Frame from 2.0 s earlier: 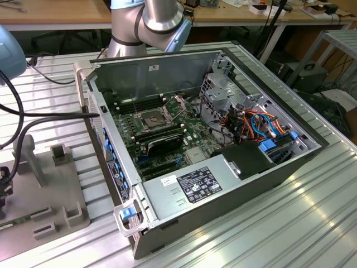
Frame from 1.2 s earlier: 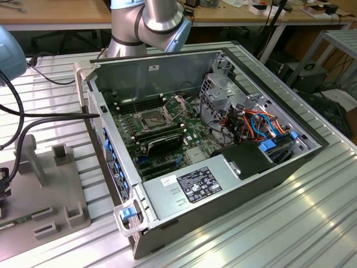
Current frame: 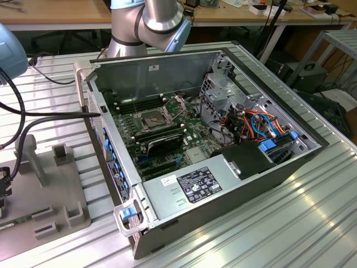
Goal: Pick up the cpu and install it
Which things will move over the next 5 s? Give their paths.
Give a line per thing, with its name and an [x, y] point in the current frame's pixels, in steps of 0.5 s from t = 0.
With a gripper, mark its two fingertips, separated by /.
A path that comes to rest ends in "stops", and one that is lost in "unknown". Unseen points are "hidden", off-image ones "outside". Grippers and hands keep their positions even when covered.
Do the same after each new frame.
gripper: [3, 202]/outside [3, 202]/outside [3, 202]/outside [0, 203]/outside [0, 203]/outside outside outside outside stops

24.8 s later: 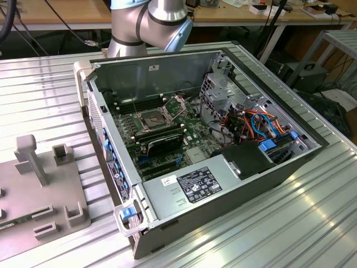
silver square CPU: hidden hidden hidden hidden hidden [1, 124] [3, 123] [4, 122] [12, 120] [19, 119] [26, 117]
gripper: outside outside outside [1, 126]/outside [5, 125]/outside [10, 124]/outside [16, 123]/outside [22, 122]/outside [30, 120]/outside [37, 119]/[0, 124] [45, 117]/[9, 123]

